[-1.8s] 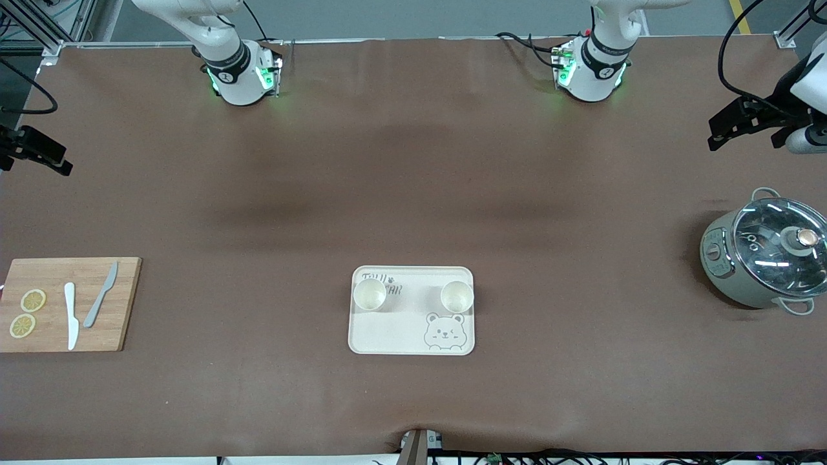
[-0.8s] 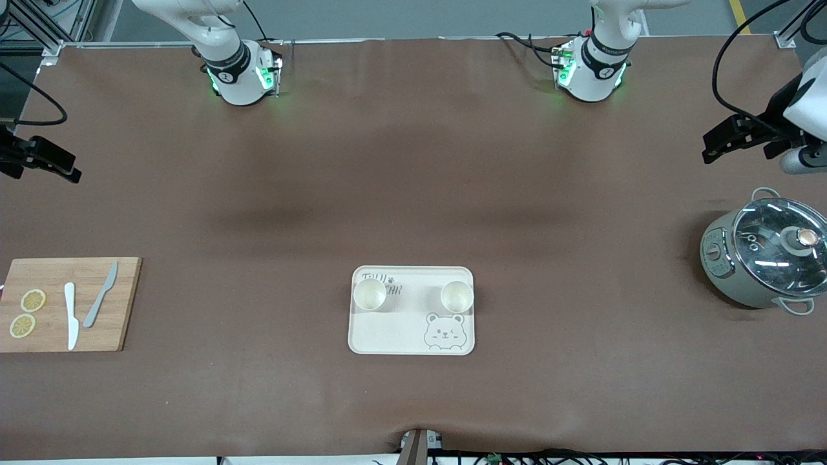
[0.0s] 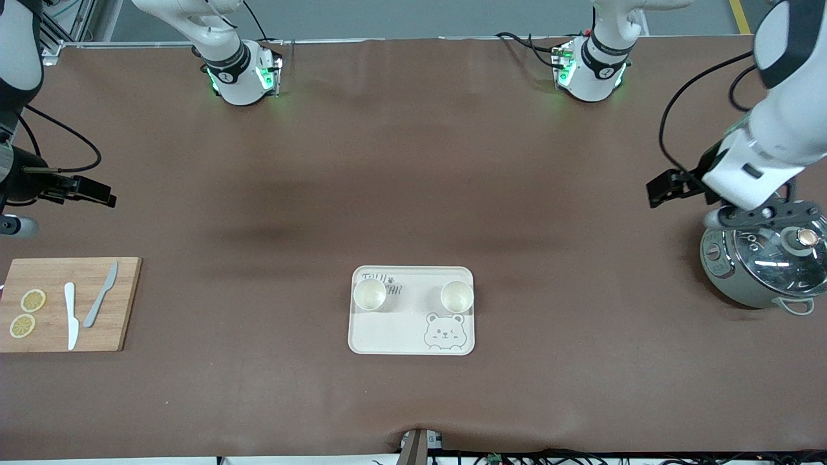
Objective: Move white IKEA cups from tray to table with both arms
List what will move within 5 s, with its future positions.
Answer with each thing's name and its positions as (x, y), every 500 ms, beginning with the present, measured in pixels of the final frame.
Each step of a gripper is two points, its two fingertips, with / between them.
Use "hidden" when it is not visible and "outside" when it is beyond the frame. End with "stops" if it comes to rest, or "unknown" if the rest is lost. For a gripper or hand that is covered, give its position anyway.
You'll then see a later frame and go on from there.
white cup: (456, 297) (456, 297) (456, 297) (456, 297) (457, 297) (458, 298) (472, 297) (514, 294) (557, 291) (579, 277) (600, 261)
robot's left gripper: (653, 203)/(704, 200) (565, 245)/(611, 243) (506, 274)/(546, 268) (480, 293)/(513, 285) (464, 296)/(491, 290) (470, 295)/(472, 294) (471, 303)/(472, 303) (514, 302)/(515, 301) (567, 289)/(568, 289) (600, 269)/(601, 269) (611, 256)/(613, 256)
robot's right gripper: (65, 199)/(112, 202) (67, 203)/(111, 208) (68, 207)/(112, 212) (67, 218)/(111, 223) (83, 241)/(127, 245) (99, 264)/(141, 268) (117, 278)/(158, 282) (179, 288)/(219, 292) (257, 287)/(291, 295) (318, 284)/(352, 292) (330, 286)/(361, 295)

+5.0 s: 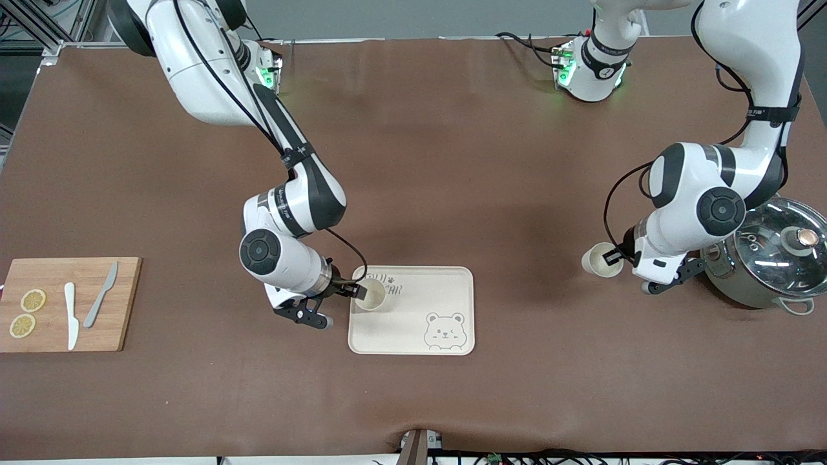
white cup: (370, 294) (370, 294) (361, 296) (285, 288) (245, 265) (204, 243) (182, 230) stops
robot's left gripper: (613, 256)/(614, 255) (607, 254)/(608, 253) (599, 258)/(614, 250) (608, 255)/(642, 238) (592, 239)/(630, 224) (620, 219)/(665, 209) (655, 201)/(707, 197) (665, 194)/(718, 190) (671, 184)/(726, 180) (686, 170)/(742, 168) (687, 148)/(744, 146)
robot's right gripper: (332, 286)/(361, 295) (354, 286)/(368, 290) (350, 291)/(351, 291) (268, 283)/(269, 283) (176, 250)/(177, 250) (158, 232)/(159, 232) (169, 229)/(170, 229) (168, 228)/(170, 228) (157, 228)/(180, 226) (128, 232)/(162, 229) (51, 247)/(97, 239)

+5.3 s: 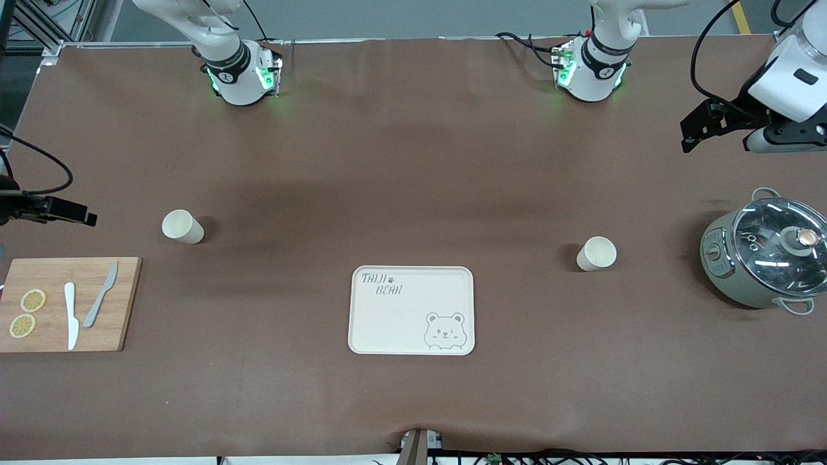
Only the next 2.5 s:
robot's right gripper: (49, 219)/(93, 221) (23, 173)/(74, 177) (25, 178)/(79, 176) (22, 177)/(75, 174) (33, 176)/(87, 176) (31, 176)/(86, 175)

